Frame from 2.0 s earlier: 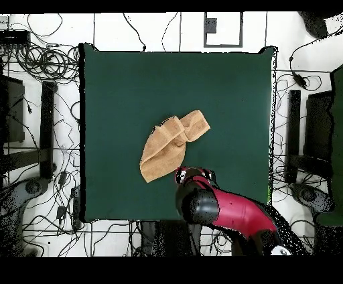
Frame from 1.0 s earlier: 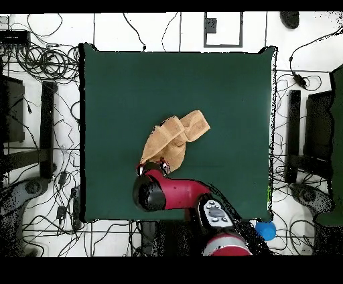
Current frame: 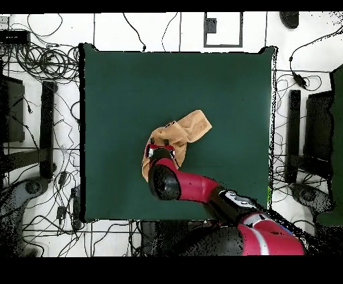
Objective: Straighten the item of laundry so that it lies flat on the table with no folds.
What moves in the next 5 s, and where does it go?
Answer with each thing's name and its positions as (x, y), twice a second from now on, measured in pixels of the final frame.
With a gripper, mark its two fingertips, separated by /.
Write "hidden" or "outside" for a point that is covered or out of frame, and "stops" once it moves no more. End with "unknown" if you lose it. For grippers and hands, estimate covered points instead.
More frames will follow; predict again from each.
tan towel: (173, 145) (173, 145) (172, 144) (170, 142) (169, 141) (166, 140) (164, 139) stops
gripper: (154, 140)/(163, 141) (153, 138)/(163, 140) (151, 139)/(161, 140) (146, 138)/(156, 140) (141, 138)/(151, 139) (138, 137)/(147, 138) (134, 136)/(144, 137) (128, 137)/(138, 138) (125, 142)/(135, 142) (128, 140)/(137, 141) (126, 138)/(136, 138)

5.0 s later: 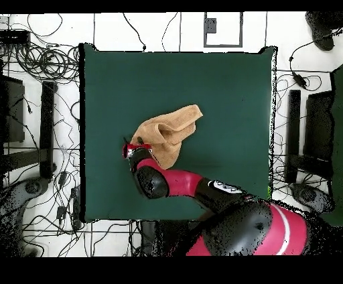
tan towel: (162, 138) (161, 137) (161, 137) (161, 137) (161, 135) (160, 132) (158, 128) (158, 125) stops
gripper: (126, 138)/(136, 139) (124, 130)/(134, 131) (127, 128)/(137, 130) (127, 128)/(137, 130) (127, 127)/(137, 128) (127, 120)/(137, 120) (127, 112)/(137, 112) (128, 109)/(138, 109) (129, 106)/(139, 106) (132, 100)/(142, 101) (142, 102)/(152, 103)

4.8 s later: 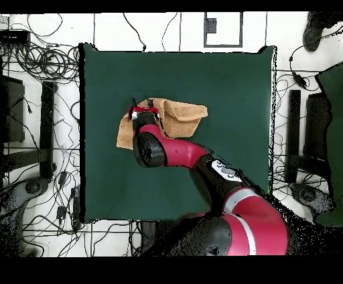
gripper: (136, 98)/(147, 100) (150, 111)/(160, 113) (159, 125)/(169, 127) (154, 130)/(164, 131) (146, 119)/(156, 119) (144, 118)/(154, 118) (152, 119)/(163, 119) (158, 121)/(168, 121) (152, 116)/(162, 115) (151, 110)/(161, 108) (156, 108)/(166, 107)

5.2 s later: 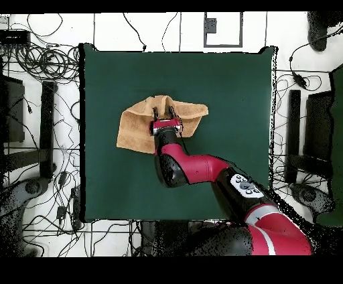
tan towel: (158, 123) (158, 123) (158, 123) (158, 124) (158, 124) (157, 122) (155, 118) (152, 114) (152, 113) stops
gripper: (156, 108)/(167, 107) (158, 106)/(169, 105) (153, 108)/(164, 107) (153, 113)/(163, 112) (154, 116)/(165, 116) (152, 115)/(162, 115) (146, 104)/(156, 104) (142, 99)/(152, 99) (143, 97)/(153, 99) (144, 89)/(147, 90) (141, 83)/(141, 83)

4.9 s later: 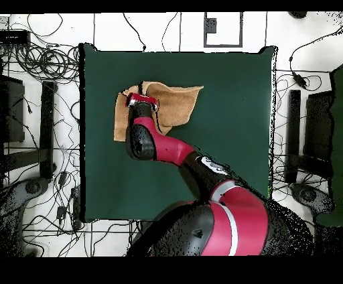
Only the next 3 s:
tan towel: (152, 110) (153, 109) (156, 104) (155, 101) stops
gripper: (141, 84)/(141, 84) (141, 82)/(141, 82) (135, 78)/(145, 81) (133, 78)/(143, 81) (135, 83)/(146, 86) (159, 109)/(168, 111) (170, 128)/(180, 130)

